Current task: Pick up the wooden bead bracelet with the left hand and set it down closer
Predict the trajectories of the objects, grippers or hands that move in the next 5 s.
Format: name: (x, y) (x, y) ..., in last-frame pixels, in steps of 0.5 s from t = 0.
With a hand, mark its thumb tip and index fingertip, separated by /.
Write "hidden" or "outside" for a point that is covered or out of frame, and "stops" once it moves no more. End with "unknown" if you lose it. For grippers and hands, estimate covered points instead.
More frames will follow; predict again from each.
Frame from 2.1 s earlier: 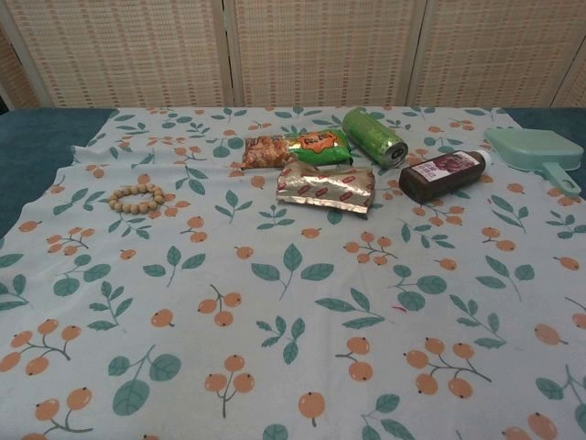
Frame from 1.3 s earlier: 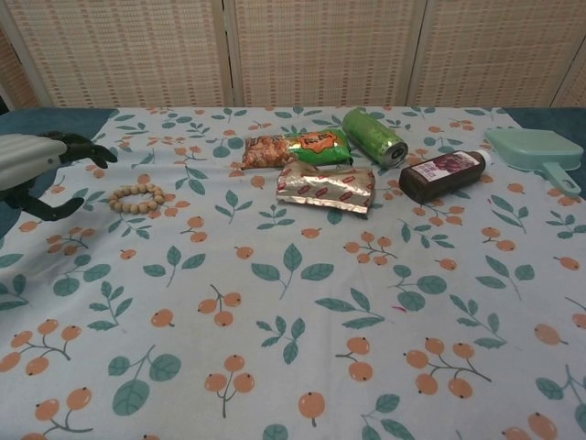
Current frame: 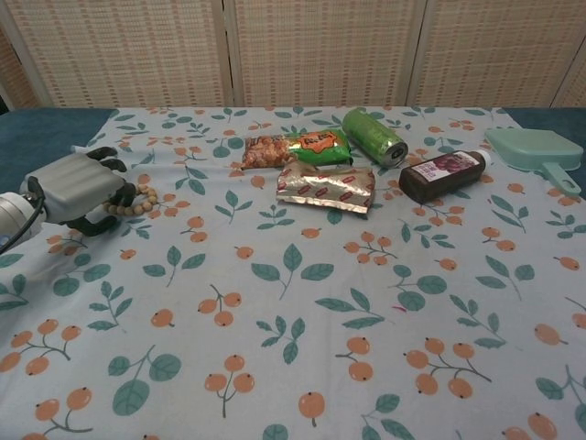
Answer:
wooden bead bracelet: (130, 200) (129, 199) (126, 198) (116, 190) (112, 173) (87, 163) (103, 126) (86, 104) (72, 129) (83, 151) (86, 161)
left robot hand: (116, 219)/(116, 203) (119, 211)/(121, 203) (115, 212)/(120, 203) (111, 193)/(116, 187) (111, 167)/(115, 159) (90, 157)/(92, 145) (109, 110)/(110, 109) (90, 82)/(91, 94) (74, 112)/(81, 111) (66, 118)/(89, 135) (72, 130)/(92, 144)

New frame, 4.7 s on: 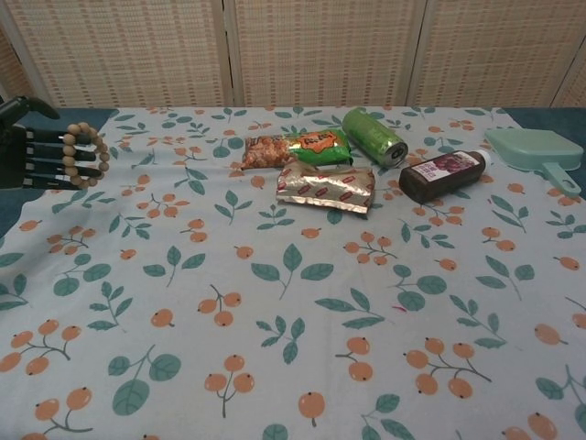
wooden bead bracelet: (86, 156) (87, 164) (89, 168) (93, 166) (89, 173) (99, 170) (99, 170) (100, 172) stops
left robot hand: (60, 116)/(91, 139) (80, 139)/(94, 147) (88, 146)/(96, 152) (81, 141)/(98, 151) (75, 157)/(92, 159) (70, 151)/(96, 153) (75, 151)/(99, 152) (77, 150)/(100, 156) (78, 151)/(103, 159) (80, 155)/(105, 159) (81, 140)/(107, 159)

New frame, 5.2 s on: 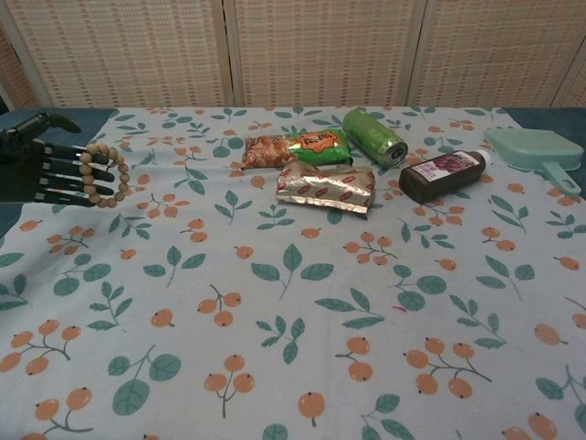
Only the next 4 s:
wooden bead bracelet: (104, 175) (104, 178) (103, 178) (103, 179) (105, 181) (99, 181) (99, 211) (112, 259) (110, 258)
left robot hand: (80, 130)/(108, 159) (94, 154)/(107, 163) (99, 160)/(106, 164) (86, 158)/(107, 165) (82, 165)/(107, 167) (82, 162)/(102, 170) (81, 197)/(97, 206) (59, 227)/(75, 201) (25, 185)/(36, 117)

